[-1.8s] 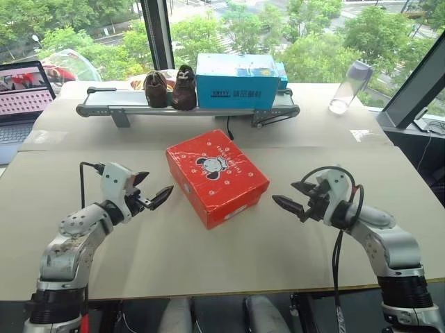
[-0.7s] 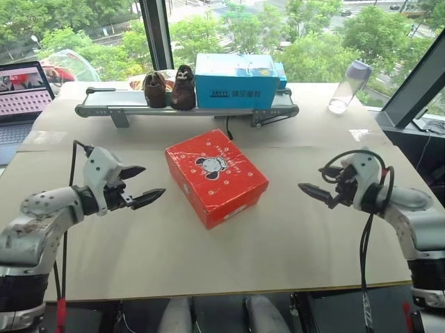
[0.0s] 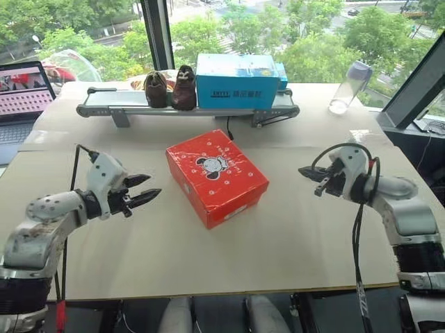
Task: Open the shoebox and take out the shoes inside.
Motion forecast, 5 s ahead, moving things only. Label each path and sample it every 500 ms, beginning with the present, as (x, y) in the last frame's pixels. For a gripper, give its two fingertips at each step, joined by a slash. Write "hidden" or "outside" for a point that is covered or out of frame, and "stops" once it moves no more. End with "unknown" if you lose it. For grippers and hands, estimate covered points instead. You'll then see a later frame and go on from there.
red shoebox: (217, 178) (222, 176) (218, 194) (225, 202) (232, 209) (230, 213) (230, 213) (227, 213) (217, 211) (202, 213) (189, 214)
left gripper: (151, 176)/(162, 189) (189, 184)/(191, 187) (183, 200)/(184, 203) (188, 216)/(189, 219) (193, 232)/(194, 234) (164, 197)/(164, 200) (136, 171)/(140, 189) (122, 146)/(128, 182) (105, 121)/(112, 163) (87, 103)/(95, 149) (86, 99)/(93, 146)
right gripper: (299, 169)/(298, 171) (265, 166)/(265, 169) (253, 205)/(253, 208) (263, 218)/(263, 221) (273, 230)/(273, 233) (293, 226)/(293, 228) (292, 214)/(292, 216) (269, 208)/(269, 211) (242, 191)/(242, 193) (207, 165)/(207, 167) (194, 153)/(194, 155)

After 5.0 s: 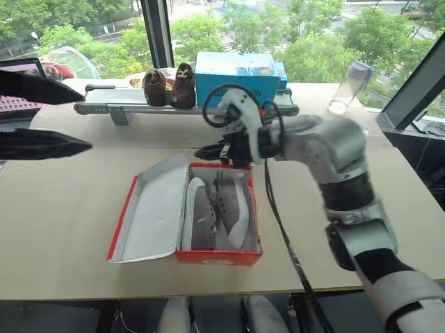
red shoebox: (189, 214) (194, 212) (198, 210) (203, 208) stops
grey sneaker with white sole: (233, 210) (237, 207) (241, 204) (248, 202) (249, 202) (248, 202) (247, 204) (246, 204) (245, 204) (244, 203) (240, 199)
grey sneaker with white sole: (199, 217) (204, 215) (208, 212) (214, 209) stops
left gripper: (86, 99)/(93, 146) (103, 118)/(110, 161) (121, 138)/(126, 177) (126, 147)/(131, 184) (128, 145)/(134, 182) (135, 144)/(139, 181) (143, 147)/(147, 182) (148, 149)/(151, 183) (148, 150)/(151, 184) (146, 151)/(149, 185) (143, 150)/(147, 185)
right gripper: (194, 153)/(194, 155) (209, 164)/(209, 166) (225, 175)/(225, 177) (233, 182)/(234, 184) (239, 177)/(240, 180) (241, 171)/(242, 174) (239, 170)/(239, 173) (240, 173)/(240, 176) (232, 175)/(232, 179) (222, 179)/(224, 184) (218, 177)/(220, 184)

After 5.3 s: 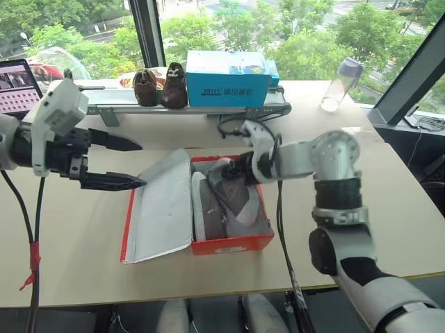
red shoebox: (198, 209) (202, 208) (202, 208) (202, 208) (202, 208) (202, 208) (202, 208) (202, 205) (203, 203) stops
grey sneaker with white sole: (235, 191) (301, 114) (320, 153) (324, 178) (325, 189) (325, 189) (325, 189) (327, 190) (329, 191) stops
grey sneaker with white sole: (209, 210) (213, 209) (213, 209) (213, 209) (213, 209) (213, 209) (213, 209) (249, 184) (285, 159) (304, 156) (299, 166)
left gripper: (143, 148)/(147, 182) (154, 144)/(156, 177) (157, 142)/(159, 175) (159, 141)/(159, 175) (157, 141)/(157, 174) (156, 141)/(156, 175) (155, 142)/(156, 176) (158, 142)/(159, 176) (161, 142)/(162, 176) (165, 145)/(166, 178) (170, 146)/(172, 179)
right gripper: (222, 171)/(222, 174) (293, 79)/(293, 84) (328, 120)/(328, 123) (349, 138)/(349, 141) (302, 133)/(302, 136) (216, 180)/(216, 182) (209, 204)/(207, 207) (245, 181)/(243, 184) (281, 158)/(280, 161) (299, 150)/(298, 153) (296, 139)/(294, 143)

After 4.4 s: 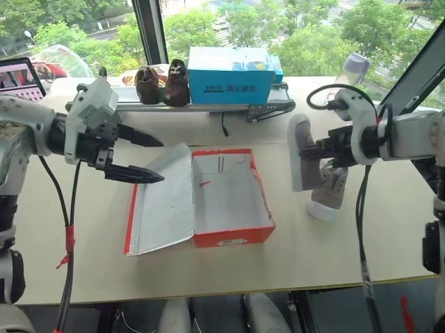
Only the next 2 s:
grey sneaker with white sole: (305, 153) (300, 164) (296, 175) (293, 182) (293, 182)
left gripper: (164, 145)/(165, 178) (169, 146)/(171, 179) (174, 146)/(177, 180) (169, 144)/(180, 171) (124, 153)/(154, 162)
right gripper: (299, 152)/(299, 155) (297, 142)/(295, 145) (294, 131)/(291, 135) (318, 126)/(296, 135) (359, 171)/(327, 171)

